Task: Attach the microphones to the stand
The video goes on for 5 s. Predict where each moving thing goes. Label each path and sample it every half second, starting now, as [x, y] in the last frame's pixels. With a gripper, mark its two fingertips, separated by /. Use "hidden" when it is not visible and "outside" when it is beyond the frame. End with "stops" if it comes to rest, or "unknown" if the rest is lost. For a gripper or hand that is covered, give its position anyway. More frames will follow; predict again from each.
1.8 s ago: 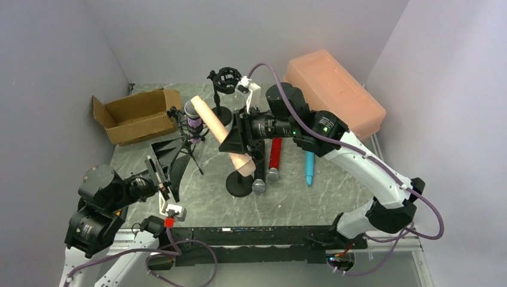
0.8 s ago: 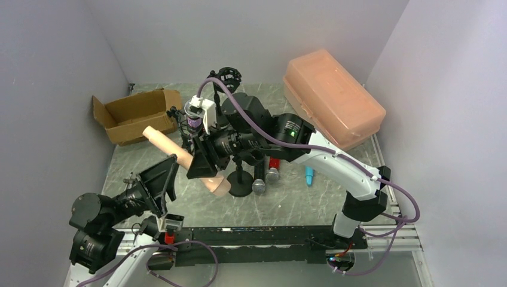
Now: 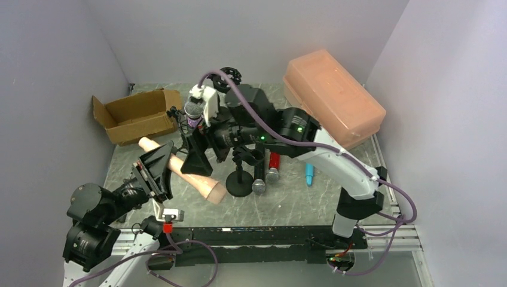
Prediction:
peach microphone: [183, 170] [181, 148] [195, 133] [202, 130] [237, 136] [286, 129] [283, 128] [279, 126] [277, 126] [275, 127] [268, 128]
robot's left gripper: [174, 142]/[177, 147] [181, 142]/[188, 153] [205, 142]/[209, 152] [213, 143]/[215, 154] [223, 132]/[225, 163] [243, 132]/[242, 158] [244, 147]/[243, 171] [242, 144]/[242, 169] [243, 146]/[244, 168] [243, 150]/[244, 160] [240, 146]/[243, 162]
robot's right gripper: [182, 169]/[197, 147] [236, 134]/[253, 104] [198, 156]/[209, 125] [190, 138]/[194, 125] [225, 136]/[232, 127] [278, 122]/[287, 118] [273, 118]/[283, 116] [272, 118]/[281, 118] [271, 116]/[280, 116] [269, 122]/[279, 121] [259, 123]/[268, 122]

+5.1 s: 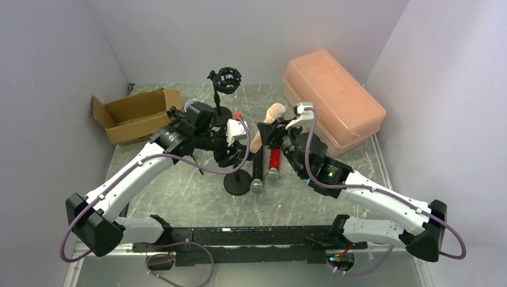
peach microphone: [267, 128] [266, 129] [262, 139] [259, 144] [258, 145] [257, 144] [255, 142] [253, 141] [252, 145] [255, 149] [251, 147]
robot's left gripper: [240, 146]/[243, 162] [239, 147]/[242, 161] [237, 147]/[241, 162] [239, 151]/[241, 158] [235, 144]/[241, 167] [227, 147]/[232, 171] [222, 158]/[228, 182] [231, 152]/[238, 173] [237, 155]/[240, 167] stops
robot's right gripper: [259, 123]/[268, 122] [258, 124]/[266, 123] [256, 128]/[264, 127] [254, 137]/[262, 136] [252, 139]/[261, 137] [247, 163]/[264, 146] [246, 164]/[257, 144] [244, 158]/[247, 150] [248, 162]/[253, 151] [241, 164]/[250, 145] [240, 162]/[244, 152]

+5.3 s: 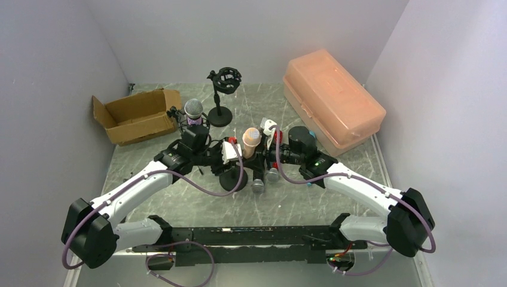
peach microphone: [250, 146] [247, 140] [243, 124] [253, 100] [276, 84] [289, 88] hidden [291, 89] stops
black round-base stand with clip: [234, 170] [236, 169] [238, 156] [250, 130] [269, 111] [276, 109] stops
black microphone with silver head: [258, 166] [258, 166] [259, 167] [265, 167] [272, 168] stops
red microphone with silver head: [275, 157] [275, 157] [275, 157] [278, 157] [284, 158] stops
robot's left gripper: [235, 155]/[237, 168] [229, 150]/[234, 173] [213, 139]/[220, 165] [199, 130]/[210, 157] [188, 119]/[203, 145] [180, 107]/[199, 128] [171, 92]/[193, 110] [168, 94]/[190, 113] [162, 87]/[187, 106] [159, 85]/[185, 102] [159, 84]/[185, 101]
robot's right gripper: [241, 162]/[246, 152] [241, 157]/[247, 148] [236, 142]/[243, 134] [243, 112]/[253, 107] [273, 92]/[284, 89] [277, 92]/[300, 90] [273, 78]/[301, 77] [254, 101]/[281, 97] [244, 93]/[267, 87] [217, 92]/[234, 80] [219, 92]/[226, 86]

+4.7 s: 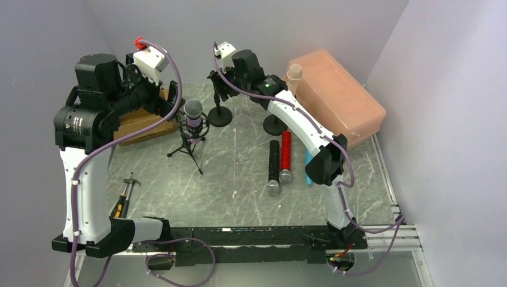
black round-base stand with ring shock mount: [223, 97] [226, 96] [235, 108] [241, 119] [244, 126] stops
blue microphone: [310, 158] [310, 158] [310, 158] [310, 158] [310, 158] [310, 158] [310, 158] [310, 158] [304, 156] [296, 153] [294, 153]
robot's left gripper: [159, 83]/[185, 100] [158, 85]/[183, 101] [154, 87]/[181, 103] [155, 90]/[182, 106] [155, 92]/[181, 109] [157, 92]/[183, 109] [157, 90]/[182, 107] [156, 90]/[182, 108] [158, 92]/[182, 112] [167, 95]/[189, 117] [168, 98]/[189, 120]
robot's right gripper: [218, 91]/[232, 81] [216, 92]/[217, 91] [222, 102]/[224, 100] [231, 121]/[234, 119] [232, 125]/[239, 120] [238, 127]/[258, 117] [297, 150]/[315, 152] [305, 156]/[317, 157] [306, 144]/[306, 145] [293, 127]/[301, 129] [295, 143]/[308, 146]

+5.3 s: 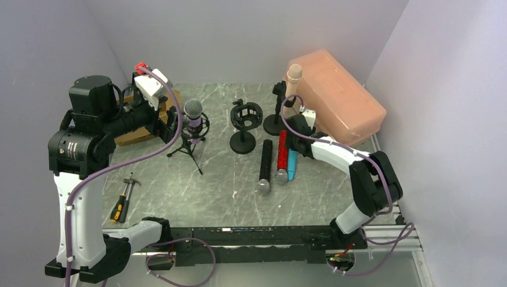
blue microphone: [294, 153] [297, 154] [276, 139] [230, 105] [205, 102] [195, 101] [200, 99] [219, 90] [231, 90] [244, 90] [245, 93]
black microphone with silver head: [265, 167] [261, 166] [257, 165] stops
robot's left gripper: [168, 99]/[189, 121] [170, 100]/[191, 123] [182, 106]/[198, 128] [201, 118]/[208, 143] [208, 119]/[212, 141] [208, 124]/[209, 132] [205, 123]/[207, 132] [185, 104]/[201, 129] [154, 93]/[179, 110] [135, 94]/[161, 104] [135, 98]/[160, 107]
robot's right gripper: [290, 143]/[303, 145] [293, 150]/[300, 151] [284, 134]/[292, 135] [219, 100]/[230, 96] [201, 94]/[211, 88] [180, 100]/[191, 94] [177, 97]/[191, 87] [206, 85]/[216, 79] [238, 78]/[248, 73] [237, 84]/[246, 80] [234, 88]/[243, 83]

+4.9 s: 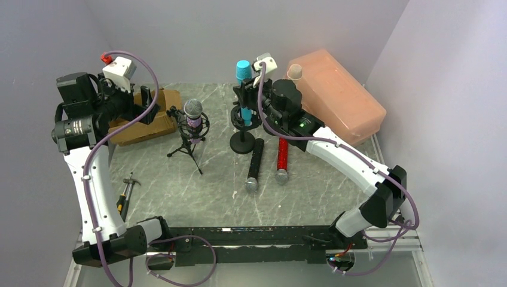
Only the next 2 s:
robot's left gripper: [134, 97]/[159, 106] [136, 100]/[161, 108] [139, 112]/[163, 119] [154, 150]/[174, 154] [155, 144]/[177, 149]
robot's right gripper: [235, 87]/[243, 83] [233, 92]/[241, 87] [229, 101]/[252, 88] [283, 127]/[307, 124] [320, 145]/[342, 151]

